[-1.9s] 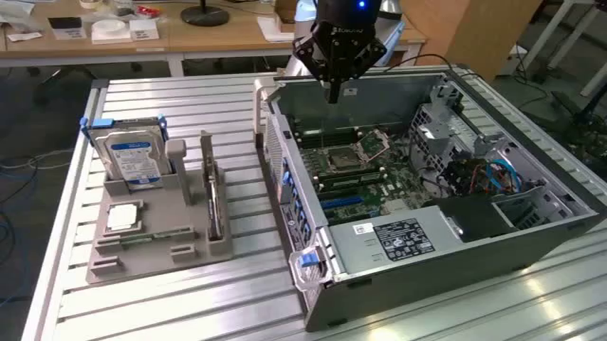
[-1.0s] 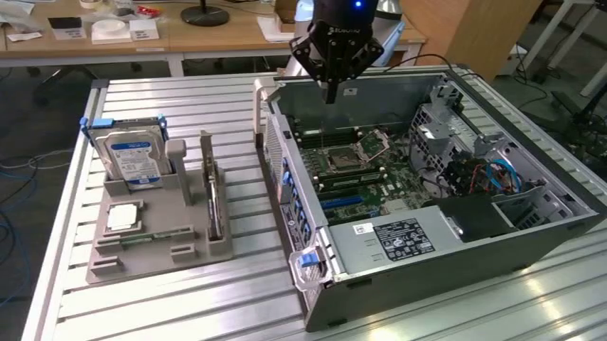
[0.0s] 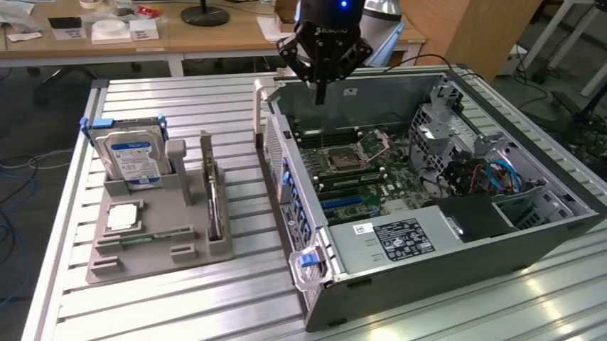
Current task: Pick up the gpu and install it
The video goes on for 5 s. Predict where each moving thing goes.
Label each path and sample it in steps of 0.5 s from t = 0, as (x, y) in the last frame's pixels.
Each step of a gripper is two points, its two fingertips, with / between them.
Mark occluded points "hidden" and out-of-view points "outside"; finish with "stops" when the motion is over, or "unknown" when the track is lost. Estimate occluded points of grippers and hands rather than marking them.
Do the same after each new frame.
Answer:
gripper: (316, 102)/(316, 102) (311, 102)/(310, 102) (306, 103)/(305, 103) (301, 103)/(301, 103) (297, 103)/(297, 103) (293, 104)/(293, 104) (289, 104)/(289, 104) (285, 104)/(285, 104) (280, 105)/(280, 105) (276, 105)/(275, 105) (271, 106)/(270, 106)

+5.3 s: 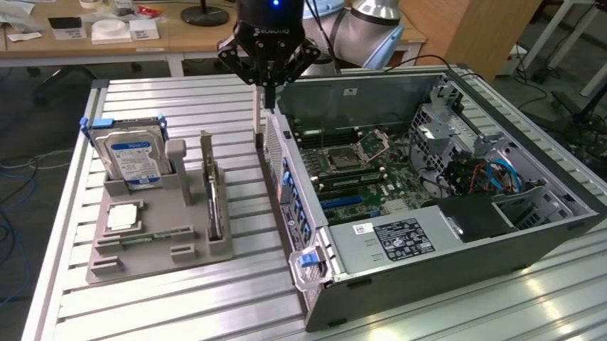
gripper: (268, 106)/(267, 106) (263, 106)/(263, 106) (259, 107)/(258, 107) (254, 107)/(253, 107) (248, 108)/(248, 108) (241, 108)/(241, 108) (236, 109)/(236, 109) (230, 109)/(230, 109) (224, 110)/(224, 110) (219, 110)/(219, 110) (213, 111)/(213, 111)

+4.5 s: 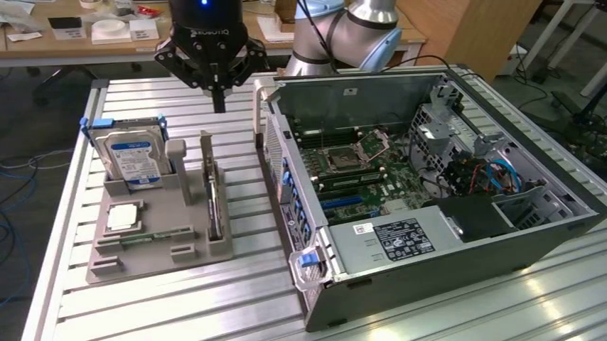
gripper: (219, 110)/(219, 110) (213, 111)/(213, 111) (207, 111)/(206, 111) (200, 112)/(200, 112) (194, 112)/(193, 112) (186, 113)/(186, 113) (180, 114)/(179, 114) (180, 114)/(179, 114) (180, 114)/(179, 114) (180, 114)/(179, 114) (188, 113)/(171, 114)

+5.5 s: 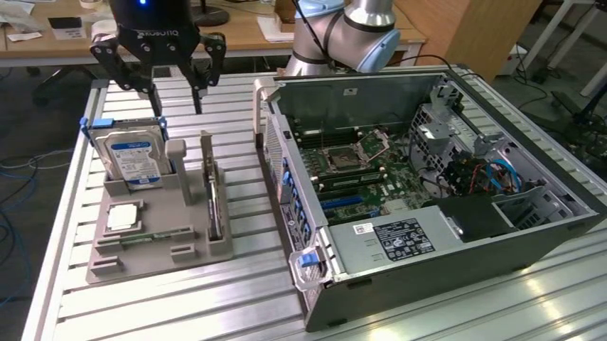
gripper: (197, 111)/(161, 113) (200, 111)/(157, 114) (200, 112)/(157, 117) (202, 117)/(159, 121) (203, 120)/(160, 125) (203, 122)/(161, 127) (203, 125)/(162, 129) (204, 127)/(162, 132) (204, 131)/(163, 135) (205, 135)/(164, 140) (205, 139)/(165, 143)

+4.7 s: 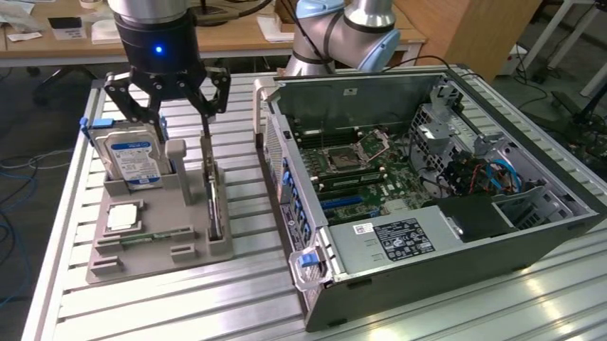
gripper: (205, 136)/(165, 141) (206, 140)/(166, 145) (206, 144)/(167, 149) (207, 146)/(167, 151) (209, 147)/(170, 152) (212, 149)/(174, 154) (214, 153)/(175, 158) (215, 164)/(176, 169) (219, 170)/(180, 176) (224, 173)/(186, 179) (224, 175)/(187, 180)

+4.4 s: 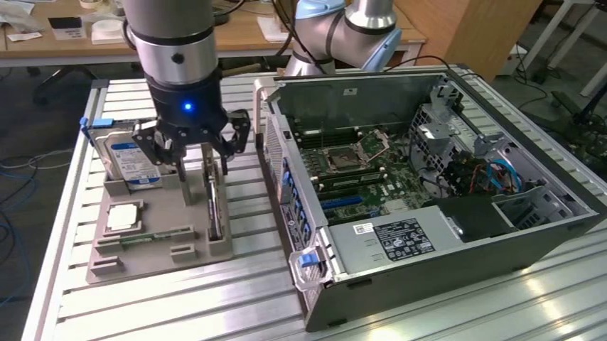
gripper: (223, 173)/(185, 178) (224, 174)/(187, 180) (225, 179)/(188, 183) (225, 183)/(189, 186) (226, 187)/(190, 191) (226, 191)/(191, 194) (227, 194)/(192, 198) (227, 197)/(193, 200) (228, 199)/(194, 203) (228, 202)/(194, 206) (228, 205)/(195, 208)

